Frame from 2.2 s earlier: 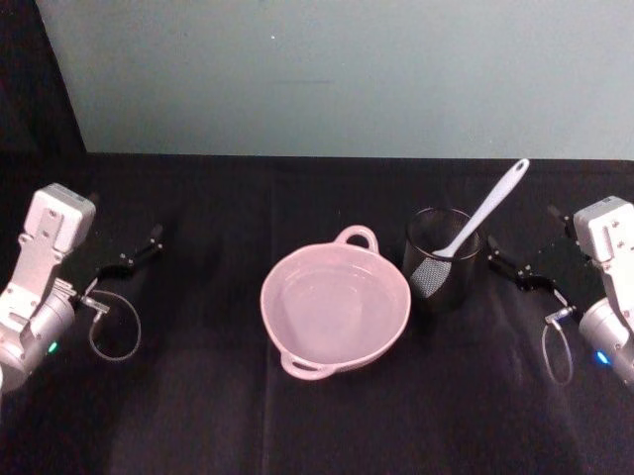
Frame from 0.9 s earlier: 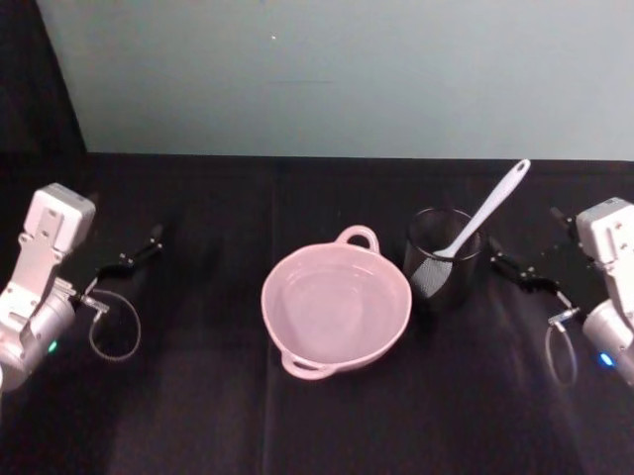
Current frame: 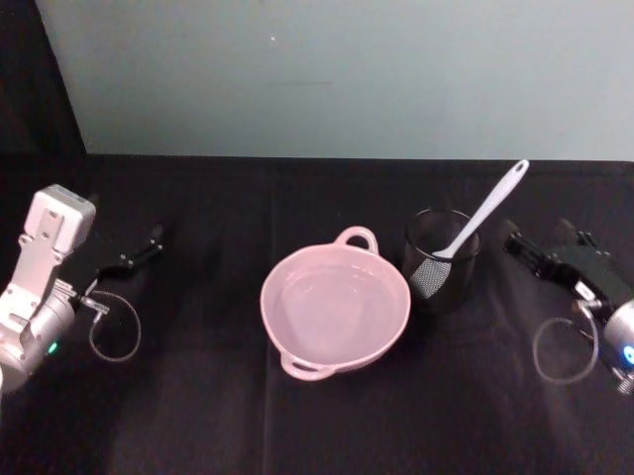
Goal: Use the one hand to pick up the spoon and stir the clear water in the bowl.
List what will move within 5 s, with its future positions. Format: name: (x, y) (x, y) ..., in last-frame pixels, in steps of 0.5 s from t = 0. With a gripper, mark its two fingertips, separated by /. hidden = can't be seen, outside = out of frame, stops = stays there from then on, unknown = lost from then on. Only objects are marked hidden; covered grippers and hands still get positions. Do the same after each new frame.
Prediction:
white spatula spoon: (470, 230) (470, 230) (470, 230) (469, 229) (471, 206) (469, 172) (449, 160) (420, 162) (391, 164) (330, 198) (317, 246)
robot's right gripper: (503, 227)/(555, 225) (488, 177)/(521, 193) (491, 165)/(512, 180) (501, 170)/(509, 175) (501, 149)/(506, 149) (476, 99)/(483, 96) (469, 92)/(476, 88) (470, 92)/(477, 89) (409, 96)/(416, 92) (315, 143)/(322, 138) (298, 196)/(304, 191)

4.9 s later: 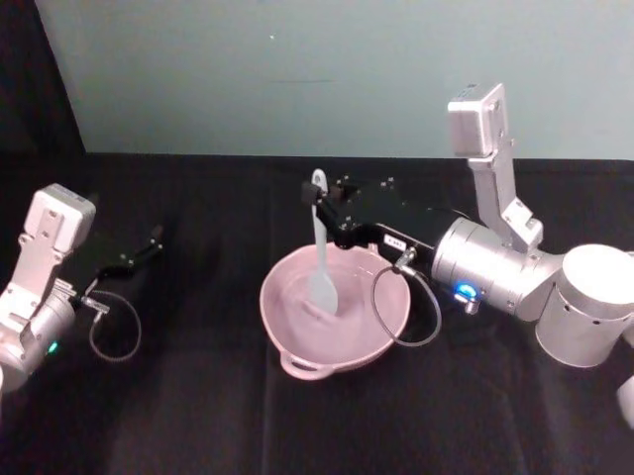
white spatula spoon: (321, 245) (301, 248) (342, 235) (340, 250) (336, 255) (349, 242) (362, 230) (336, 247) (302, 254) (324, 236) (344, 232)
robot's right gripper: (304, 192)/(310, 186) (283, 189)/(289, 184) (341, 167)/(347, 163) (326, 195)/(332, 190) (283, 205)/(288, 200) (296, 179)/(302, 174) (349, 165)/(355, 161) (318, 196)/(324, 191) (268, 199)/(274, 194) (318, 167)/(324, 163) (348, 174)/(354, 170)

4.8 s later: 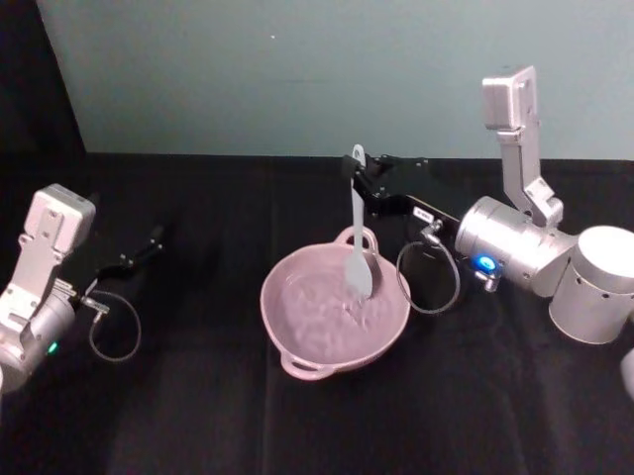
white spatula spoon: (358, 225) (325, 242) (292, 260) (320, 243) (353, 224) (338, 230) (323, 236) (319, 239) (359, 230) (325, 266) (291, 270)
robot's right gripper: (346, 165)/(352, 161) (320, 200)/(326, 195) (264, 210)/(270, 205) (304, 175)/(310, 171) (351, 163)/(357, 160) (312, 205)/(318, 200) (259, 208)/(265, 203) (312, 172)/(318, 168) (356, 164)/(362, 160) (294, 217)/(300, 211) (250, 219)/(256, 213)

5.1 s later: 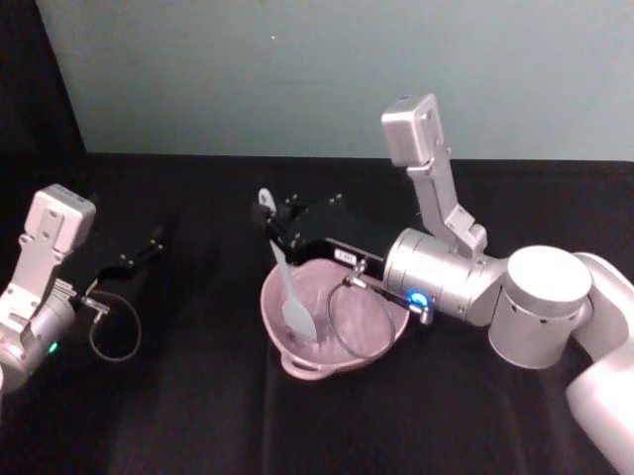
white spatula spoon: (285, 268) (335, 238) (358, 233) (317, 261) (294, 257) (334, 226) (350, 231) (329, 242) (321, 233) (338, 223) (338, 241)
robot's right gripper: (253, 213)/(259, 207) (321, 170)/(327, 166) (344, 174)/(350, 170) (275, 212)/(281, 206) (255, 200)/(261, 194) (314, 161)/(321, 157) (335, 169)/(341, 164) (268, 203)/(274, 197) (256, 192)/(262, 186) (318, 160)/(325, 156) (322, 178)/(328, 173)

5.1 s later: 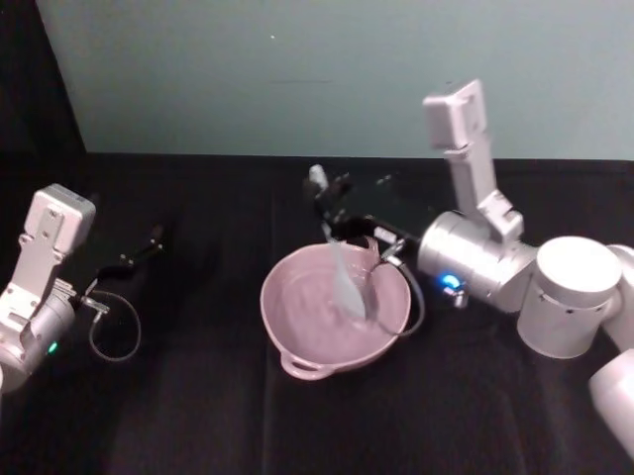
white spatula spoon: (336, 245) (288, 255) (340, 233) (392, 210) (444, 188) (442, 219) (459, 230) (465, 232) stops
robot's right gripper: (306, 188)/(312, 183) (257, 197)/(264, 191) (323, 99)/(330, 93) (426, 71)/(435, 66) (439, 123)/(446, 120) (451, 158)/(457, 157) (470, 168)/(485, 168) (528, 188)/(567, 189) (525, 234)/(581, 217) (524, 218)/(584, 190) (505, 232)/(561, 207)

